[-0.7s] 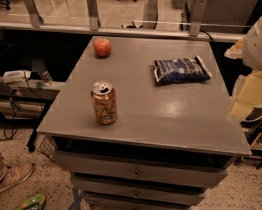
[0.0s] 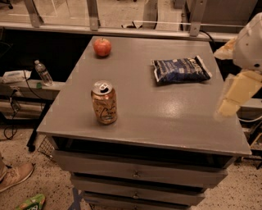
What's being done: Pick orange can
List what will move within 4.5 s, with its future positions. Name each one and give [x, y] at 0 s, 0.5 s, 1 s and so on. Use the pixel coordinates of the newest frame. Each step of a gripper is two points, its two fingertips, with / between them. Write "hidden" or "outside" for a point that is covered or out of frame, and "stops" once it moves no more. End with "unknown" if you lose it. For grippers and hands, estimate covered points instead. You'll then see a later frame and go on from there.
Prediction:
robot gripper: [217, 118]/[214, 55] [174, 116]/[173, 62] [153, 118]/[155, 68] [144, 121]/[147, 73] [134, 125]/[140, 79] [121, 128]/[128, 82] [111, 128]/[118, 82] [102, 125]/[109, 84] [93, 116]/[102, 92] [96, 107]/[104, 87]

